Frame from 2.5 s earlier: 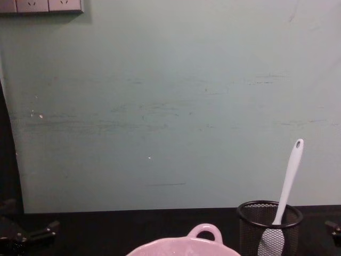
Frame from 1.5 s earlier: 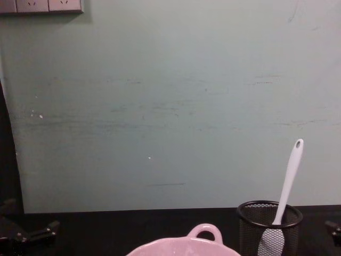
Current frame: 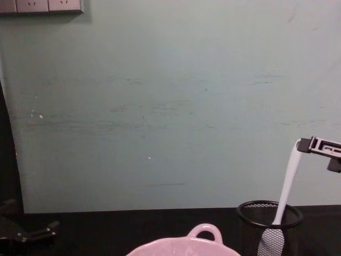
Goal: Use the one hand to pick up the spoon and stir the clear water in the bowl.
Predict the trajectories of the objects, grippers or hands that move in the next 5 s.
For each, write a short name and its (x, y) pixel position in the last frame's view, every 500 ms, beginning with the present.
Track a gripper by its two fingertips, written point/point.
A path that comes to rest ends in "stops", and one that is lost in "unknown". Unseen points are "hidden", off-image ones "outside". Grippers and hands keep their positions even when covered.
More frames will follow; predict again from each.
white silicone spatula: (281, 208) (281, 208) (281, 208) (281, 208) (281, 208) (279, 208) (277, 207) (276, 201) (277, 163) (251, 134) (202, 155)
robot's right gripper: (301, 145)/(330, 163) (279, 151)/(310, 166) (274, 151)/(305, 163) (270, 149)/(301, 160) (272, 149)/(299, 159) (279, 152)/(292, 157) (285, 154)/(290, 155) (283, 146)/(288, 147) (284, 110)/(288, 111) (259, 65)/(264, 66) (197, 92)/(201, 93)

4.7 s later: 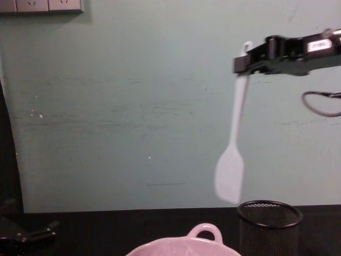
white silicone spatula: (234, 127) (180, 173) (168, 203) (160, 221) (165, 221) (182, 220) (177, 228) (160, 228) (166, 218) (178, 218) (163, 229)
robot's right gripper: (235, 67)/(240, 68) (180, 110)/(184, 111) (165, 144)/(170, 144) (154, 163)/(159, 163) (162, 161)/(166, 160) (178, 162)/(182, 160) (171, 168)/(176, 167) (149, 166)/(154, 165) (159, 156)/(164, 154) (184, 160)/(189, 158) (169, 171)/(174, 170)

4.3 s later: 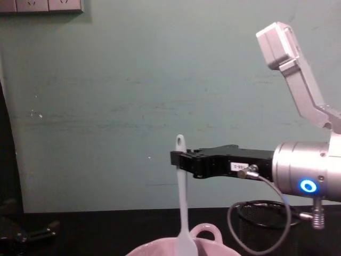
white silicone spatula: (184, 214) (169, 225) (155, 236) (155, 214) (188, 213) (185, 227) (157, 225) (170, 214) (190, 216) (178, 229) (154, 223)
robot's right gripper: (176, 157)/(180, 155) (184, 167)/(188, 165) (146, 172)/(151, 170) (148, 155)/(153, 154) (180, 157)/(185, 155) (180, 165)/(185, 163) (147, 165)/(153, 163) (160, 156)/(165, 154) (184, 157)/(189, 155) (169, 169)/(174, 167) (144, 159)/(149, 157)

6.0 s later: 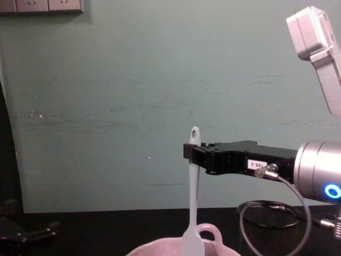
white silicone spatula: (193, 207) (188, 210) (182, 212) (196, 220) (171, 233) (156, 225) (185, 217) (193, 201) (212, 159) (240, 127) (264, 126)
robot's right gripper: (188, 150)/(193, 148) (173, 159)/(178, 158) (170, 156)/(175, 155) (191, 161)/(196, 159) (166, 169)/(172, 167) (152, 164)/(157, 163) (181, 160)/(186, 158) (192, 142)/(197, 141) (208, 104)/(213, 103) (249, 68)/(254, 68) (274, 71)/(280, 72)

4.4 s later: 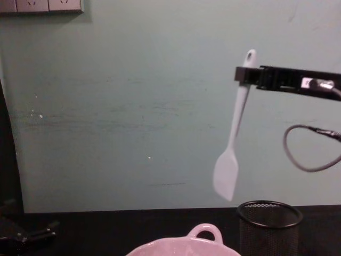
white silicone spatula: (234, 129) (262, 122) (272, 142) (277, 169) (280, 188) (281, 199) (282, 203) (284, 205) (286, 207) (287, 209) (288, 209)
robot's right gripper: (241, 73)/(246, 73) (271, 68)/(277, 68) (281, 89)/(287, 89) (286, 115)/(291, 115) (291, 137)/(296, 138) (289, 148)/(295, 149) (291, 152)/(296, 153) (298, 151)/(303, 153) (300, 157)/(306, 159) (302, 159)/(307, 161) (291, 156)/(313, 163)

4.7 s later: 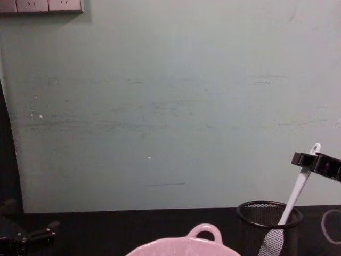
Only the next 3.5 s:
robot's right gripper: (297, 158)/(309, 162) (289, 155)/(317, 165) (297, 167)/(337, 177) outside outside stops

